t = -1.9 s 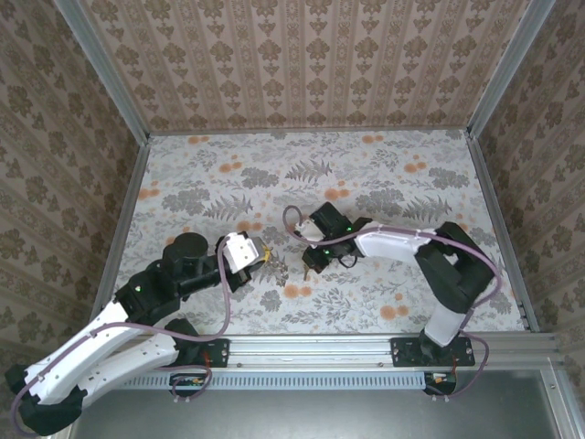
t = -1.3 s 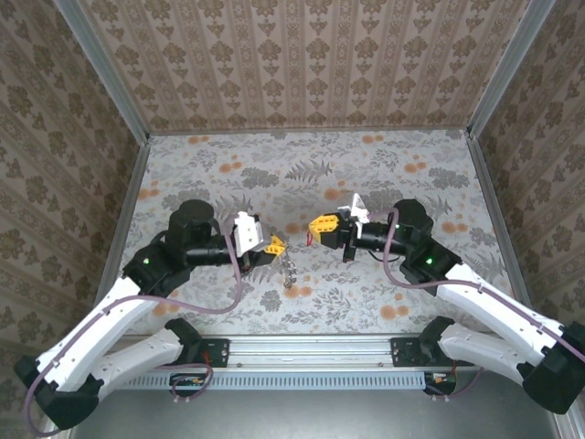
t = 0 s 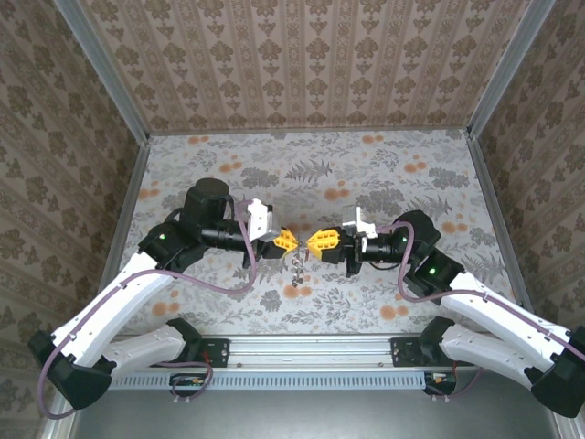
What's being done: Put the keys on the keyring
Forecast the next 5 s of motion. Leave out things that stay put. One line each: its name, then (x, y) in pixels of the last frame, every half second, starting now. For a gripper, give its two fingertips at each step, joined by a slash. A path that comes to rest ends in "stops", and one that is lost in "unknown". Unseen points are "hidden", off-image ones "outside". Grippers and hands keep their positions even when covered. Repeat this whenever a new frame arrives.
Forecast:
robot's right gripper: (308, 245)/(308, 244) (307, 239)/(307, 238) (304, 241)/(304, 240) (302, 240)/(302, 239) (301, 240)/(301, 240) (299, 242)/(299, 241) (295, 242)/(295, 241) (296, 241)/(296, 241) (300, 241)/(300, 241) (303, 240)/(303, 239) (307, 248)/(307, 247)

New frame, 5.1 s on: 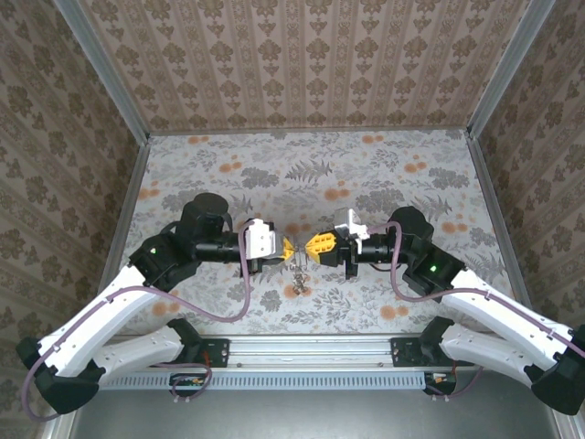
key with red tag: (305, 255) (303, 256) (301, 253) (299, 255) (298, 255) (298, 255) (297, 254) stops
robot's right gripper: (306, 249)/(306, 248) (303, 251)/(303, 250) (303, 245)/(303, 244) (299, 248)/(300, 247) (301, 248)/(301, 247) (300, 247)/(300, 246) (298, 246)/(298, 246) (296, 247)/(296, 246) (295, 247)/(295, 246) (292, 249)/(292, 248) (291, 253)/(291, 252)

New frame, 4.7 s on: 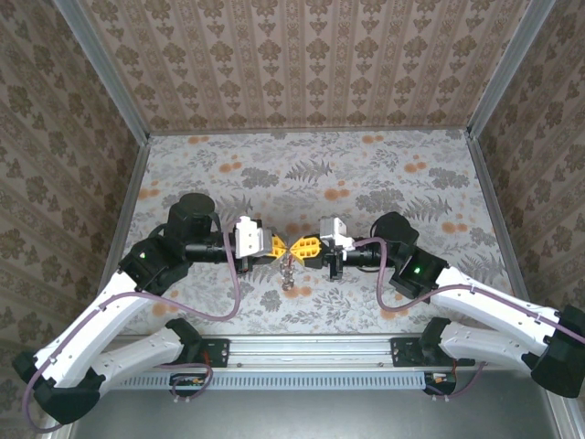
robot's right gripper: (291, 252)/(291, 251) (298, 248)/(298, 247) (296, 242)/(296, 241) stops

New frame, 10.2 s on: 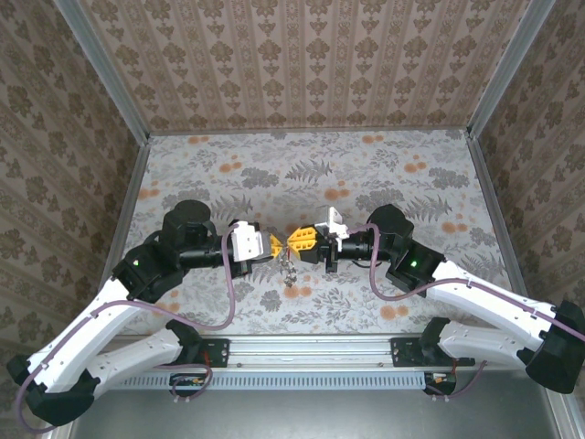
metal keyring with small rings: (286, 265) (286, 265) (287, 267) (289, 274) (285, 276) (287, 277) (298, 278) (296, 277) (296, 273) stops
key with red tag: (288, 252) (288, 252) (288, 255) (287, 257) (292, 259) stops
robot's left gripper: (281, 247)/(281, 248) (280, 248)/(280, 248) (282, 251)/(282, 251) (281, 253)/(281, 254) (285, 260)/(285, 260) (289, 258)/(289, 259) (292, 259)/(292, 259) (292, 261)/(292, 261) (284, 247)/(285, 256) (292, 246)/(293, 254) (290, 248)/(291, 255)
robot's right gripper: (287, 245)/(288, 241) (287, 244)/(287, 241) (288, 244)/(289, 236) (288, 241)/(290, 234) (307, 245)/(309, 233) (306, 260)/(307, 246) (299, 266)/(299, 254) (295, 260)/(295, 258) (302, 248)/(303, 247) (297, 253)/(297, 252) (297, 254)/(297, 253)

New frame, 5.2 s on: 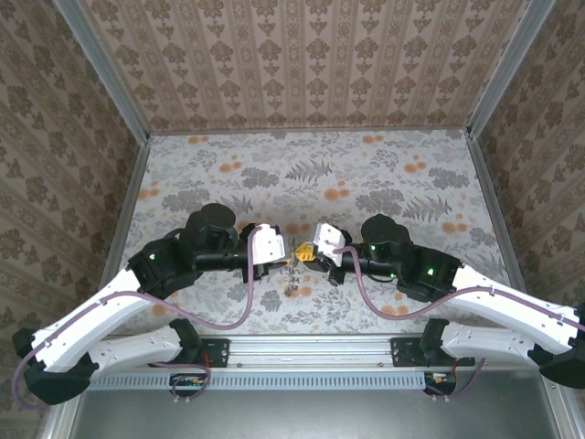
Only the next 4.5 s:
metal keyring with small rings: (292, 273) (292, 273) (294, 275) (293, 274) (293, 271) (292, 270) (295, 268) (295, 270) (300, 271) (303, 269)

